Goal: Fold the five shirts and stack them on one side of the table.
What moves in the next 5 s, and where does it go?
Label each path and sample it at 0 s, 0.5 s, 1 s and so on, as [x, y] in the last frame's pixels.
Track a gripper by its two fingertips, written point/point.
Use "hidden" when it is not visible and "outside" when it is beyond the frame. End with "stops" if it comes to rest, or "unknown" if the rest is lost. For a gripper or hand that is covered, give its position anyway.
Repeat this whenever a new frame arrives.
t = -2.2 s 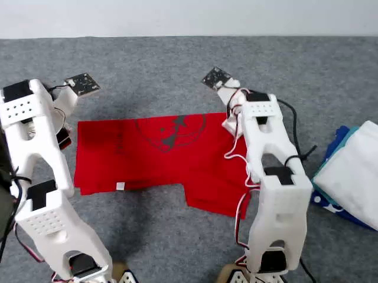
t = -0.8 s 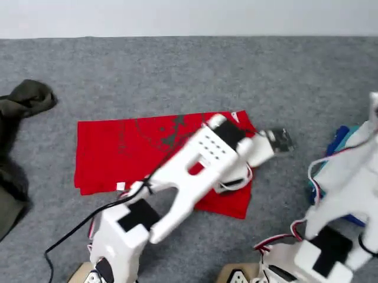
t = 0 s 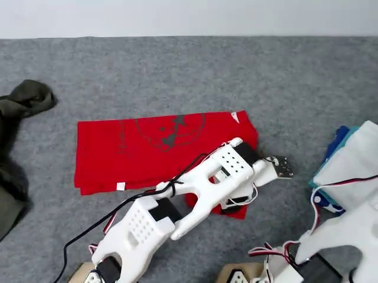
red shirt: [172, 157] [170, 154] [165, 150] [165, 150] [165, 150] [165, 150] [165, 148] [165, 149] [165, 150] [166, 150] [168, 152]
left gripper: [228, 211]/[224, 207] [230, 186]/[227, 183] [215, 153]/[211, 150] [218, 150]/[213, 146] [221, 147]/[214, 141] [214, 175]/[208, 167] [193, 156]/[188, 152] [187, 143]/[180, 137] [152, 137]/[146, 133] [144, 139]/[138, 136] [147, 137]/[142, 134]
right gripper: outside outside outside outside outside outside outside [356, 145]/[364, 145] [261, 151]/[271, 147] [231, 162]/[238, 159] [240, 167]/[246, 164]

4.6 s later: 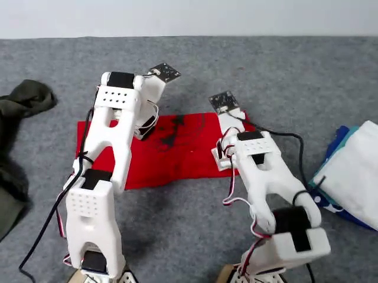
left gripper: [144, 139]/[138, 136] [148, 136]/[142, 133] [163, 146]/[158, 142] [179, 156]/[173, 151] [188, 159]/[183, 153] [202, 162]/[196, 156] [189, 153]/[183, 150] [148, 122]/[136, 119] [104, 145]/[86, 146] [101, 167]/[77, 165] [97, 166]/[92, 165]
right gripper: [229, 165]/[235, 162] [243, 167]/[249, 165] [259, 159]/[266, 157] [275, 151]/[284, 150] [289, 144]/[299, 143] [291, 145]/[300, 144] [289, 149]/[299, 147] stops

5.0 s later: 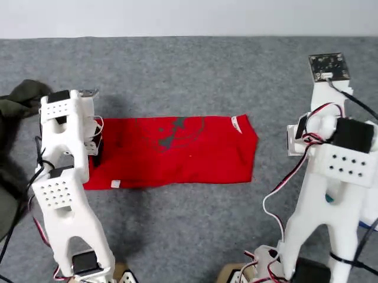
red shirt: [165, 152] [162, 149] [192, 149] [204, 149] [207, 152] stops
left gripper: [97, 166]/[92, 165] [94, 142]/[89, 141] [173, 133]/[168, 131] [231, 145]/[226, 142] [247, 154]/[238, 146] [188, 127]/[177, 121] [119, 109]/[107, 108] [73, 121]/[62, 123] [75, 134]/[64, 136] [75, 147]/[65, 148] [76, 149]/[66, 150]
right gripper: [291, 149]/[301, 148] [320, 162]/[330, 160] [348, 180]/[357, 180] [356, 188]/[365, 188] [357, 189]/[366, 189] [311, 174]/[321, 171] [259, 167]/[269, 163] [226, 172]/[233, 167] [237, 155]/[243, 152] [245, 143]/[251, 140] [245, 136]/[252, 133]

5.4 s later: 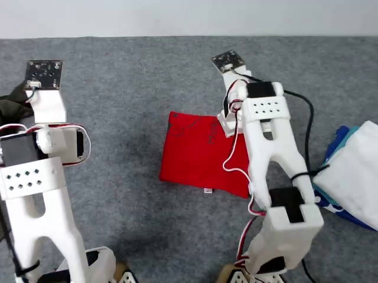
red shirt: [209, 153] [209, 153] [209, 153] [211, 149] [211, 147] [211, 148] [211, 149] [211, 149] [211, 149] [210, 149] [226, 146]
left gripper: [77, 149]/[67, 150] [77, 148]/[67, 149] [79, 147]/[68, 148] [79, 147]/[68, 148] [79, 147]/[68, 148] [79, 147]/[68, 148] [79, 147]/[68, 148] [80, 152]/[69, 153] [79, 159]/[69, 159] [71, 160]/[61, 160] [68, 161]/[57, 161]
right gripper: [233, 136]/[242, 132] [240, 129]/[251, 124] [239, 138]/[245, 136] [242, 124]/[248, 122] [244, 113]/[252, 111] [241, 121]/[252, 118] [235, 141]/[247, 136] [229, 151]/[244, 146] [224, 148]/[241, 145] [226, 149]/[235, 148] [244, 145]/[250, 143]

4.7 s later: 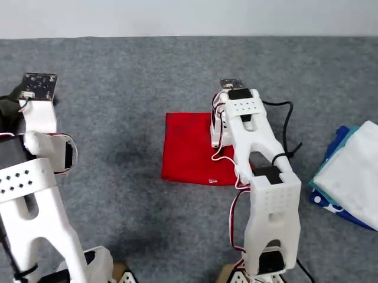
red shirt: [210, 149] [236, 145] [255, 129] [256, 128] [256, 127] [256, 127] [262, 124] [290, 124] [316, 132] [338, 151] [358, 167]
right gripper: [226, 150]/[233, 149] [256, 142]/[261, 139] [275, 123]/[279, 119] [272, 118]/[284, 119] [253, 116]/[270, 122] [247, 134]/[261, 139] [257, 130]/[263, 133] [288, 121]/[294, 124] [319, 126]/[325, 129] [350, 152]/[354, 155] [374, 172]/[377, 176]

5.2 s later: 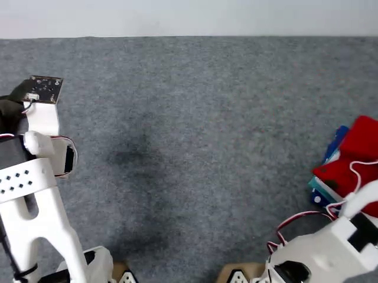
dark green shirt: [12, 154] [12, 154] [12, 154] [12, 154] [12, 154] [12, 154] [66, 139] [119, 124] [192, 112] [152, 159] [146, 163]
left gripper: [68, 163]/[58, 163] [68, 163]/[58, 163] [68, 163]/[58, 163] outside outside outside outside outside [180, 62]/[174, 58] [68, 150]/[62, 149] [41, 177]/[35, 178]
right gripper: outside outside outside outside outside [352, 168]/[360, 172] [347, 176]/[355, 180] [341, 185]/[350, 187] [334, 192]/[343, 193] [282, 182]/[293, 179] [252, 178]/[264, 173]

